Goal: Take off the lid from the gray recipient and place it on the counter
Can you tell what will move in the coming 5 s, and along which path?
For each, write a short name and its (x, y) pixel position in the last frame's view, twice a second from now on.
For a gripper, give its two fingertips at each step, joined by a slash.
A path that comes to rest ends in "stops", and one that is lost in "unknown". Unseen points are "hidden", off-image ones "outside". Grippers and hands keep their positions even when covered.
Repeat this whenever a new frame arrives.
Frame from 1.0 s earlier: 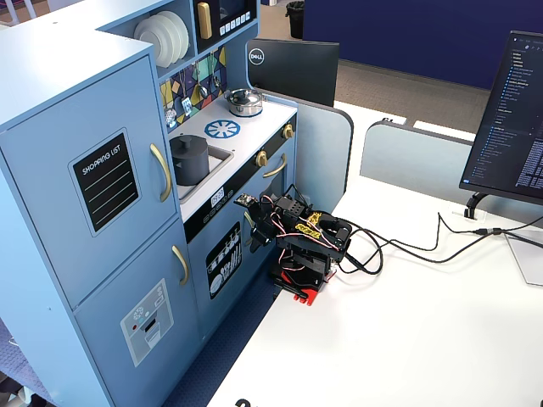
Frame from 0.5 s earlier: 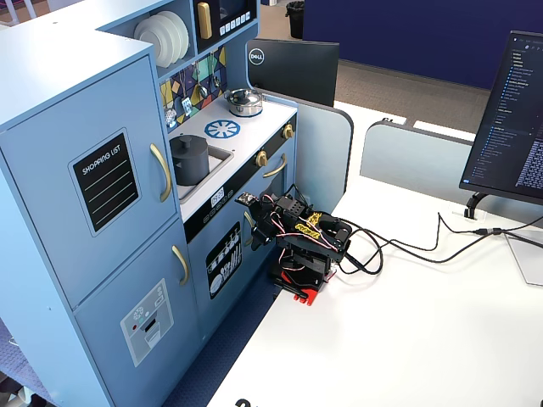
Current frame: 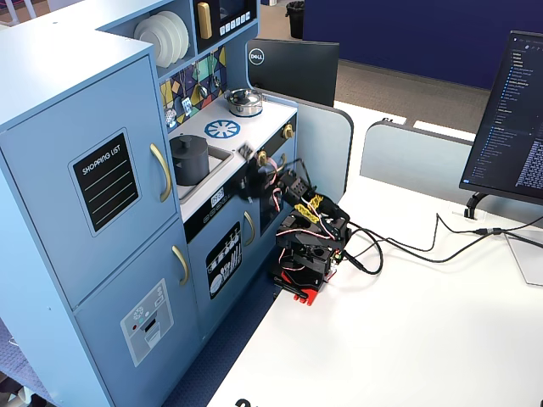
gray round lid: (187, 146) (187, 146) (187, 146) (187, 146) (187, 146) (188, 145) (188, 138) (214, 123) (236, 122) (240, 129) (241, 134)
black robot gripper: (232, 194)/(234, 191) (204, 153)/(212, 148) (191, 151)/(205, 140) (183, 149)/(197, 139) (178, 147)/(189, 139) (177, 145)/(184, 139) (179, 137)/(184, 131) (204, 119)/(209, 115) (228, 117)/(234, 114) (234, 124)/(240, 122) (234, 129)/(241, 126)

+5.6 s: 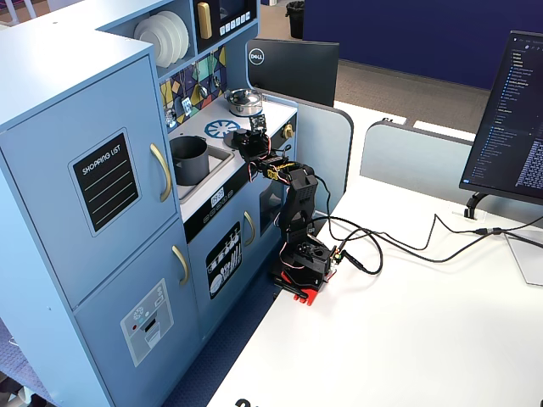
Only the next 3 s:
black robot gripper: (234, 135)/(241, 132) (229, 134)/(247, 129) (228, 123)/(249, 119) (232, 142)/(251, 137) (240, 223)/(247, 211) (245, 249)/(248, 246) (252, 252)/(253, 250)

